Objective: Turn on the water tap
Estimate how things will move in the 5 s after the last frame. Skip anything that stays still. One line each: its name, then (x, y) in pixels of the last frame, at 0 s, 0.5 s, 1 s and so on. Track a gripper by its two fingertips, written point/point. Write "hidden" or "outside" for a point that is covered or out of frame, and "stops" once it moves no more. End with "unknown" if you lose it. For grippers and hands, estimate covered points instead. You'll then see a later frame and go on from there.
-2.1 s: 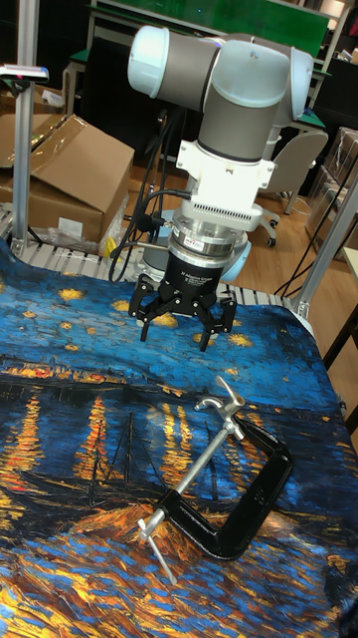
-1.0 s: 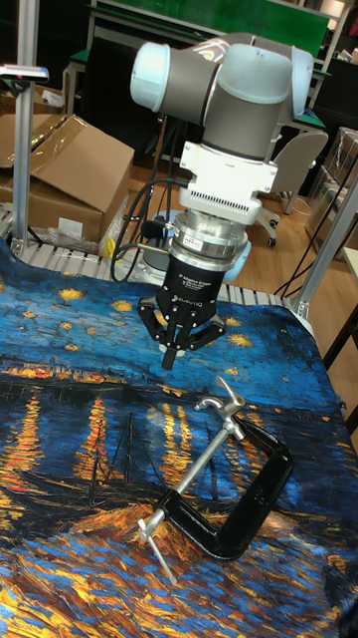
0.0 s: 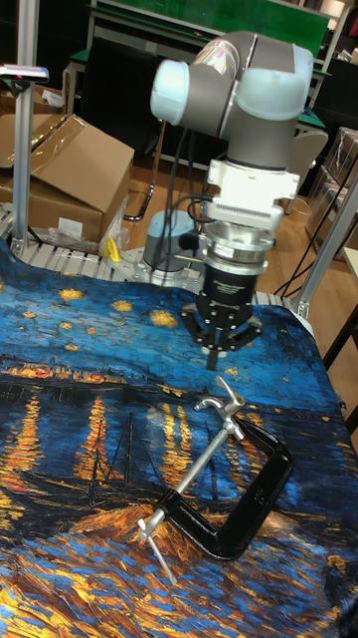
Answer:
black two-finger gripper: (209, 369)/(213, 369) (219, 366)/(223, 366) (219, 362)/(223, 362) (215, 356)/(219, 357) (222, 351)/(226, 351) (224, 357)/(228, 358) (226, 361)/(229, 361) (226, 363)/(230, 364) (226, 370)/(230, 371) (223, 379)/(227, 380) (219, 385)/(223, 386)

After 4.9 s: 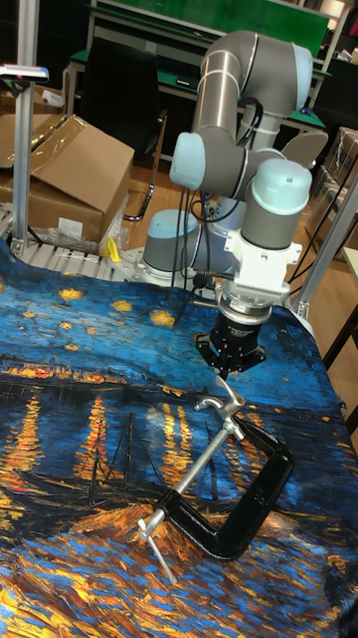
silver water tap: (225, 408) (225, 409) (225, 411) (225, 412) (225, 414) (233, 418) (237, 420) stops
black C-clamp: (225, 497) (225, 497) (225, 497) (225, 497) (225, 498) (229, 501) (232, 503) stops
black two-finger gripper: (219, 384)/(223, 385) (216, 388)/(220, 389) (215, 394)/(219, 395) (216, 403)/(220, 404) (216, 410)/(220, 412) (223, 415)/(227, 416) (223, 416)/(227, 417) (214, 412)/(218, 413) (194, 391)/(199, 392) (183, 386)/(187, 387) (177, 376)/(181, 377)

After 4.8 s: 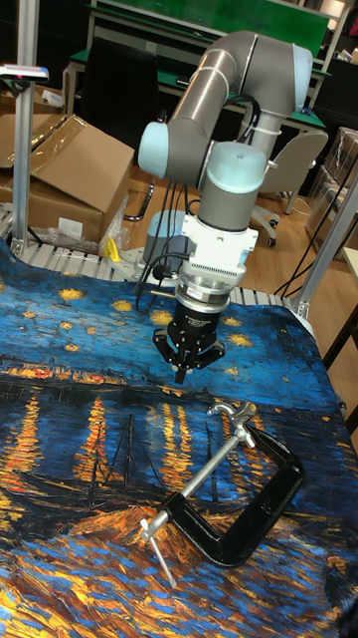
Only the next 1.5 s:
black two-finger gripper: (177, 382)/(181, 384) (178, 366)/(182, 367) (180, 350)/(184, 351) (179, 349)/(183, 350)

